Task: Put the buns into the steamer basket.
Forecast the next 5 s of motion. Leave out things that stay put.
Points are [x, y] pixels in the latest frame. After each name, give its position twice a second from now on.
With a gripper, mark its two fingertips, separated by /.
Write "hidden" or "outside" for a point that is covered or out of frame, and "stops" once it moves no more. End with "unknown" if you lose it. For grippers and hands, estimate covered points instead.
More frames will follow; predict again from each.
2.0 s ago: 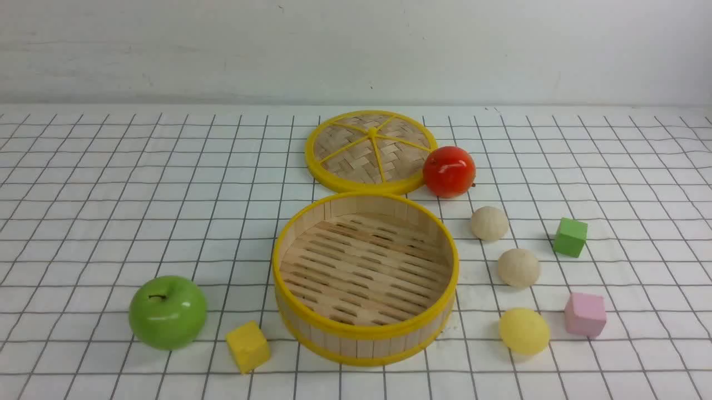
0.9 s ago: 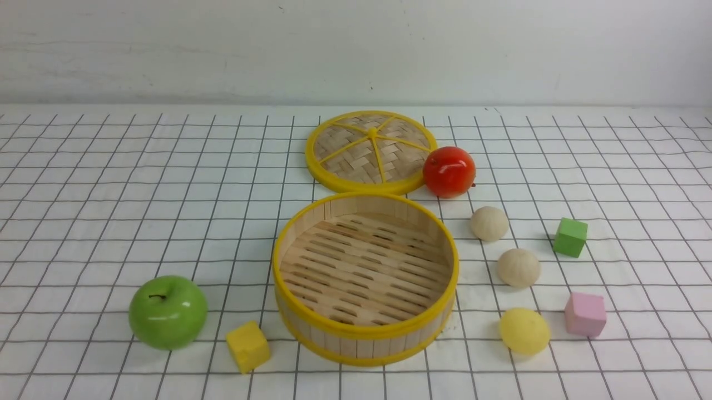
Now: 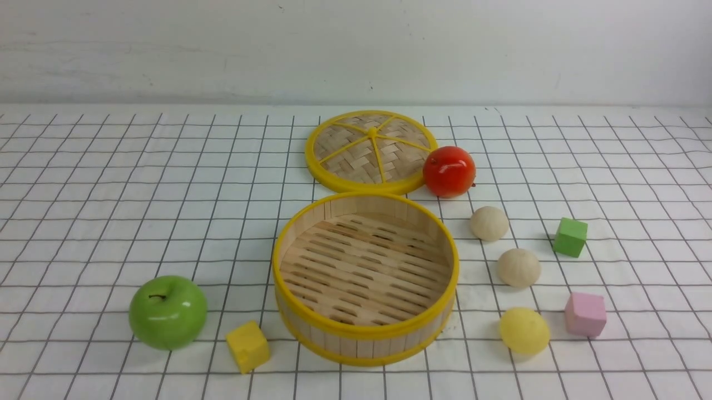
yellow bun: [524, 331] [524, 331] [524, 331] [524, 331] [524, 321] [481, 257] [391, 205] [335, 248] stops
robot's right gripper: outside outside [562, 296]/[584, 295] [514, 317]/[534, 312] [522, 319]/[524, 318] [498, 226]/[499, 226] [358, 206]/[359, 206] [331, 235]/[345, 232] [437, 184]/[468, 173] [513, 229]/[539, 228] [511, 261]/[532, 260]

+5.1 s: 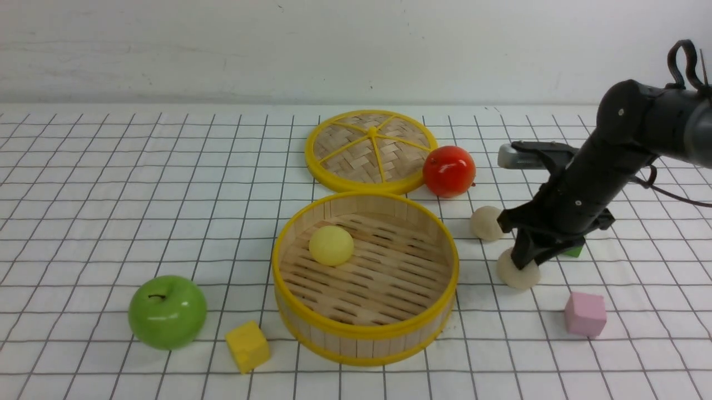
white bun: [518, 268] [513, 233] [345, 254] [355, 294] [347, 296] stops
white bun: [489, 223] [489, 223] [489, 223] [489, 223] [489, 223] [489, 223] [489, 223] [492, 223] [453, 218] [421, 238] [413, 261]
robot's right gripper: [514, 261]/[529, 260] [516, 227]/[518, 227] [352, 242]/[354, 241] [356, 289]/[371, 282] [383, 221]/[415, 196] [478, 187]/[512, 186] [482, 203]/[501, 202] [487, 215]/[494, 214] [480, 172]/[482, 172] [408, 252]/[412, 251] [407, 222]/[443, 215]

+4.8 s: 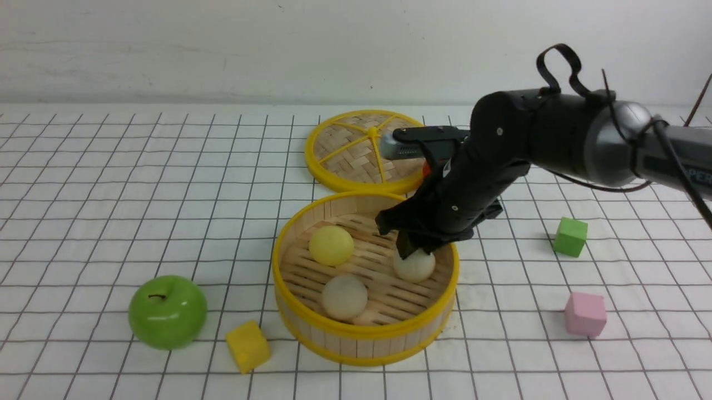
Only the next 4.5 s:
robot's right gripper: [399, 250]/[421, 246] [489, 191]/[529, 179] [650, 262]/[650, 262] outside outside outside outside stops

